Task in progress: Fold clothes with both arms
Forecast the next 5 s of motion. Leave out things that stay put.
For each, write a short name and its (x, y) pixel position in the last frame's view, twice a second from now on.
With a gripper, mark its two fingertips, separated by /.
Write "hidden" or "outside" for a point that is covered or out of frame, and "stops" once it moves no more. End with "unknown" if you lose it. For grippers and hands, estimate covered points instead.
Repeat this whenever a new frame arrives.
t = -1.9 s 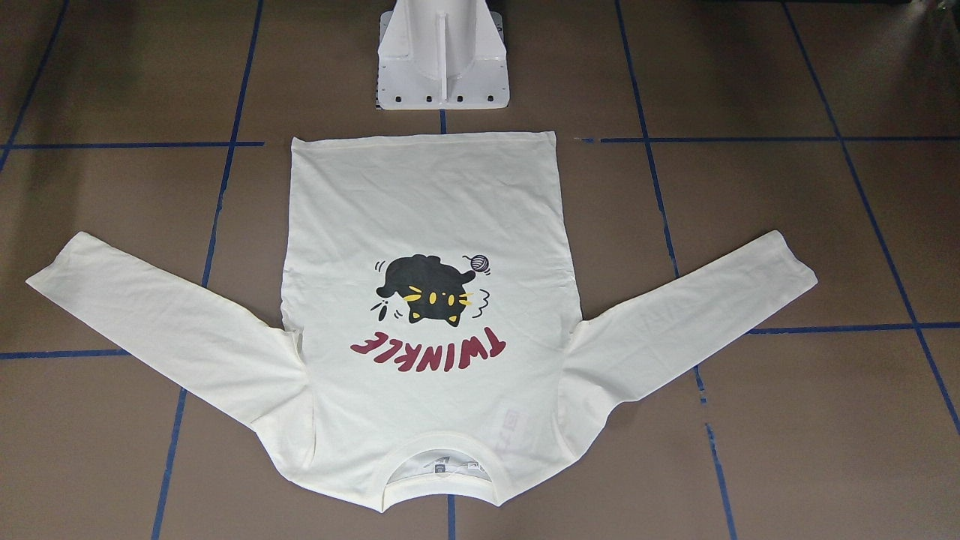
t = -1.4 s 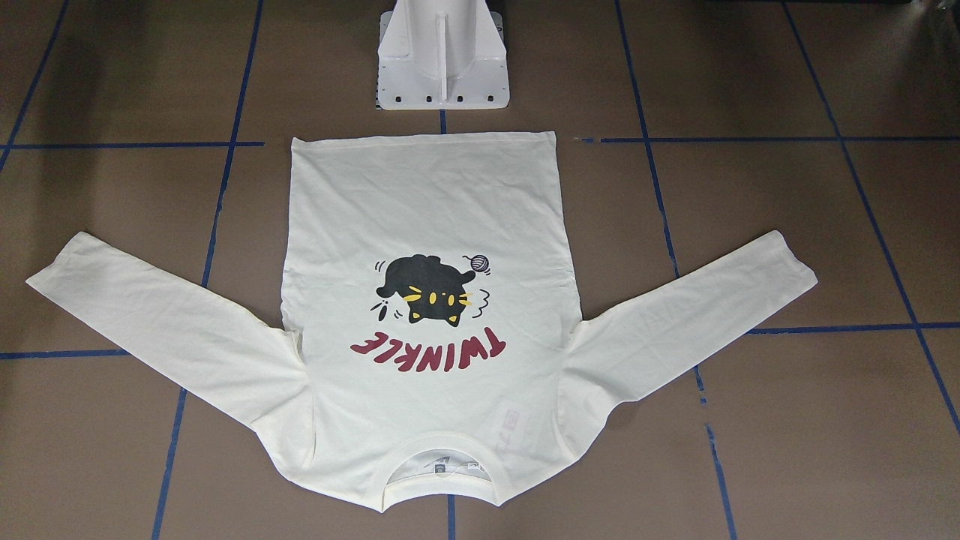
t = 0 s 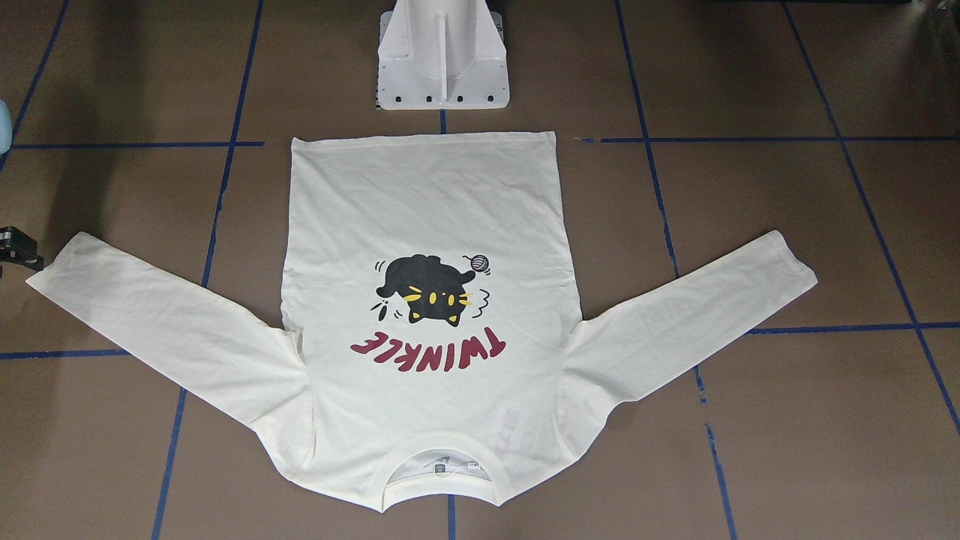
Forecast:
white long-sleeve cat-print shirt: (430, 316) (430, 316) (430, 316) (431, 316) (435, 316) (441, 317) (453, 317) (463, 318) stops
robot's left gripper: outside outside outside outside outside outside outside outside outside/(958, 139) (947, 175)/(895, 154) (839, 229)/(792, 222)
robot's right gripper: (43, 270)/(5, 277) (44, 274)/(7, 279) (53, 274)/(18, 279) (38, 276)/(35, 277) (55, 271)/(55, 271) (194, 247)/(194, 247) (438, 246)/(438, 246) (567, 244)/(566, 244) (590, 264)/(589, 264) (616, 264)/(579, 263) (482, 244)/(427, 243)

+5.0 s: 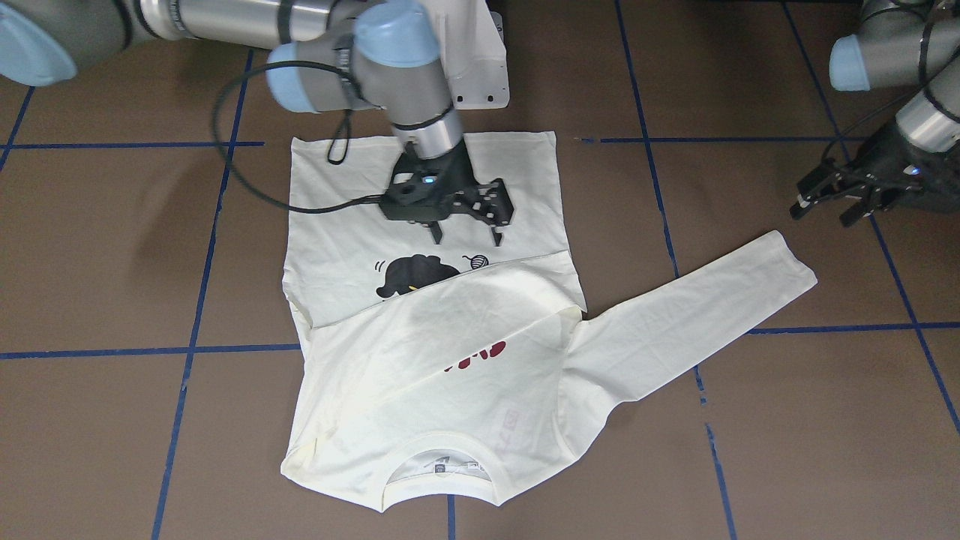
white long-sleeve cat-print shirt: (463, 318) (463, 318) (463, 318) (463, 318) (463, 318) (463, 318) (454, 319) (441, 319) (436, 318) stops
robot's left gripper: (839, 229)/(792, 222) (823, 270)/(782, 270) (826, 282)/(791, 283) (824, 282)/(796, 283) (813, 283)/(805, 284) (799, 282)/(798, 282) (709, 262)/(709, 262) (469, 257)/(468, 257) (301, 264)/(301, 264) (283, 259)/(272, 259) (395, 238)/(345, 232)
robot's right gripper: (482, 244)/(427, 243) (309, 250)/(253, 250) (271, 248)/(214, 249) (269, 247)/(212, 248) (265, 249)/(208, 249) (264, 248)/(208, 248) (227, 239)/(168, 241) (122, 232)/(57, 237) (58, 216)/outside (56, 213)/outside (142, 220)/(88, 224)

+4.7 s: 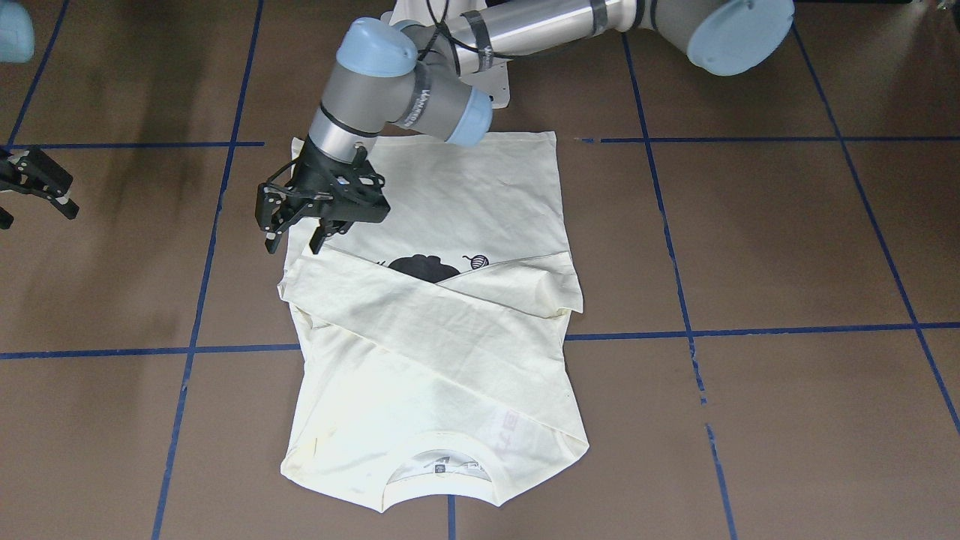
robot's left gripper: (306, 253)/(271, 252) (472, 209)/(424, 198) (556, 195)/(506, 181) (559, 196)/(510, 182) (559, 198)/(510, 185) (559, 198)/(509, 186) (557, 197)/(508, 185) (560, 199)/(516, 196) (557, 178)/(520, 183) (560, 150)/(528, 158) (567, 140)/(540, 150)
robot's right gripper: (73, 215)/(13, 224) (224, 209)/(175, 210) (327, 161)/(288, 159) (329, 158)/(294, 154) (318, 156)/(286, 149) (309, 152)/(292, 148) (299, 148)/(297, 148) (303, 141)/(302, 140) stops

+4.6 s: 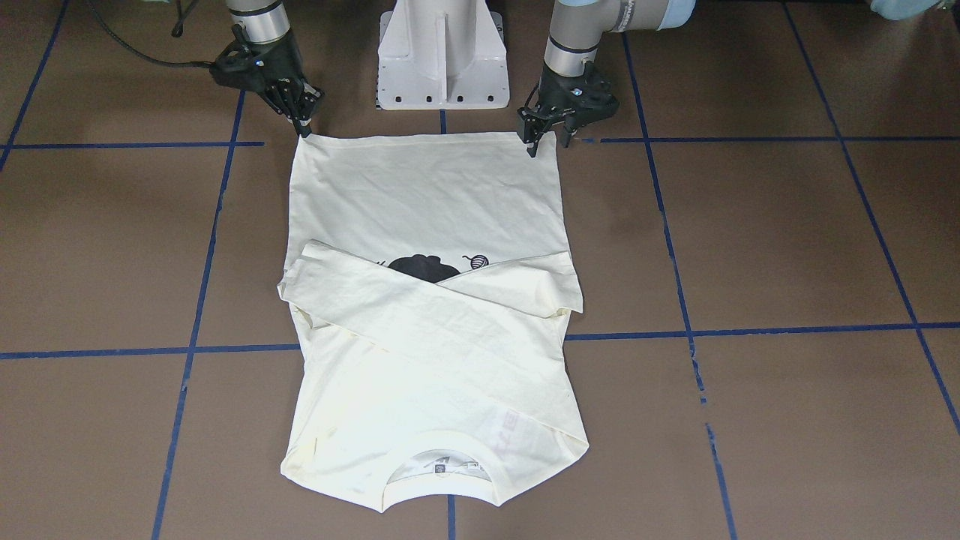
white long-sleeve cat-print shirt: (432, 316) (432, 316) (432, 316) (433, 314) (436, 304) (440, 294) (444, 300) (448, 312) (448, 326) (447, 339) (449, 340)
robot's left gripper: (562, 148)/(531, 157) (566, 139)/(539, 148) (562, 135)/(539, 143) (561, 136)/(541, 143) (551, 138)/(549, 139) (553, 108)/(553, 108) (554, 80)/(554, 80) (570, 173)/(569, 174) (599, 269)/(598, 269) (605, 329)/(604, 329) (619, 346)/(618, 346)
robot's right gripper: (306, 138)/(305, 137) (306, 138)/(305, 138) (305, 138)/(304, 138) (305, 138)/(304, 138) (304, 138)/(303, 138) (305, 125)/(304, 125) (302, 94)/(301, 94) (293, 188)/(292, 188) (283, 311)/(283, 311) (290, 379)/(289, 379) (294, 396)/(293, 395)

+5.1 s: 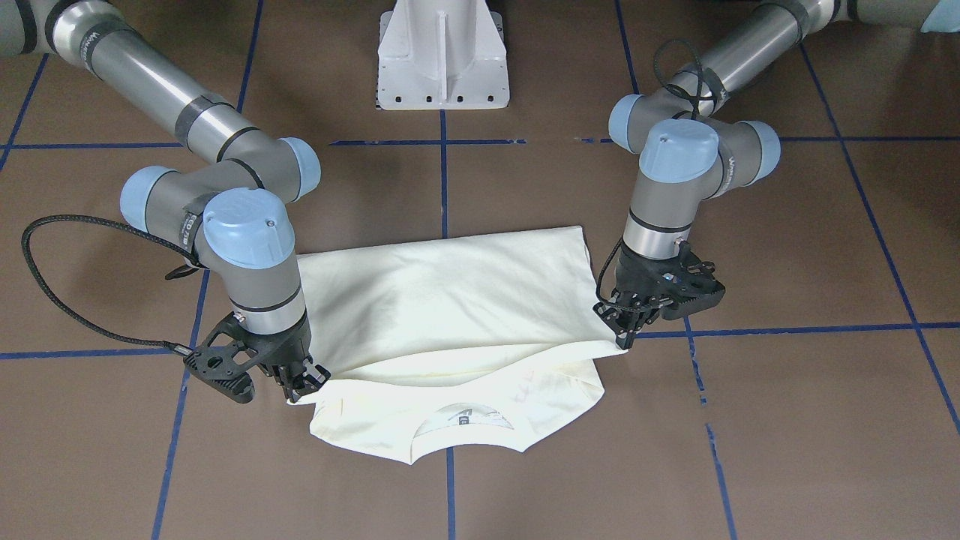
white long-sleeve cat-print shirt: (450, 341) (451, 341) (451, 341) (451, 341) (451, 341) (451, 341) (451, 341) (425, 312) (396, 279) (371, 247) (353, 215)
robot's left gripper: (622, 348)/(622, 348) (630, 350)/(628, 351) (637, 345)/(615, 351) (617, 333)/(586, 338) (617, 331)/(584, 336) (620, 330)/(586, 334) (623, 330)/(590, 334) (627, 330)/(594, 335) (629, 330)/(596, 335) (612, 319)/(578, 322) (563, 271)/(532, 273)
robot's right gripper: (294, 397)/(294, 396) (298, 400)/(296, 398) (329, 389)/(299, 373) (328, 298)/(295, 282) (331, 275)/(305, 256) (309, 276)/(285, 256) (312, 269)/(290, 252) (304, 262)/(301, 261) (290, 217)/(289, 217) (288, 72)/(286, 71) (300, 59)/(275, 48)

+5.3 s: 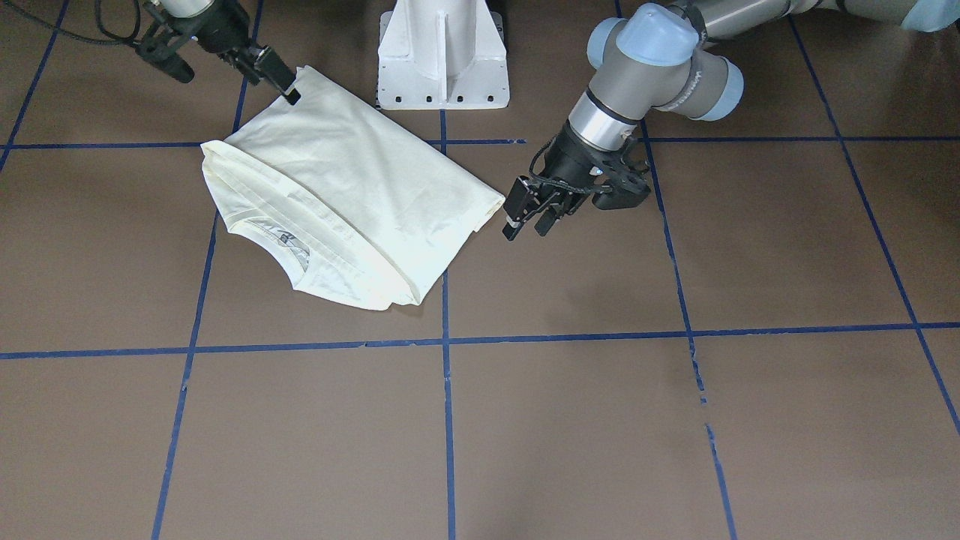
white long-sleeve cat-print shirt: (343, 197) (343, 197) (343, 197) (343, 197) (346, 198) (374, 208) (394, 254) (415, 300) (420, 311) stops
robot's left gripper: (537, 235)/(507, 238) (513, 184)/(488, 193) (506, 180)/(485, 189) (502, 187)/(481, 196) (500, 194)/(486, 200) (517, 228)/(516, 228) (544, 327)/(543, 327) (508, 419)/(507, 420) (542, 342)/(514, 348) (557, 308)/(526, 312) (556, 305)/(525, 309)
robot's right gripper: (295, 106)/(260, 88) (256, 165)/(225, 144) (250, 170)/(220, 148) (248, 173)/(219, 151) (250, 175)/(220, 152) (254, 175)/(224, 153) (275, 176)/(245, 156) (315, 175)/(281, 157) (380, 190)/(340, 175) (400, 189)/(351, 183) (390, 198)/(342, 194)

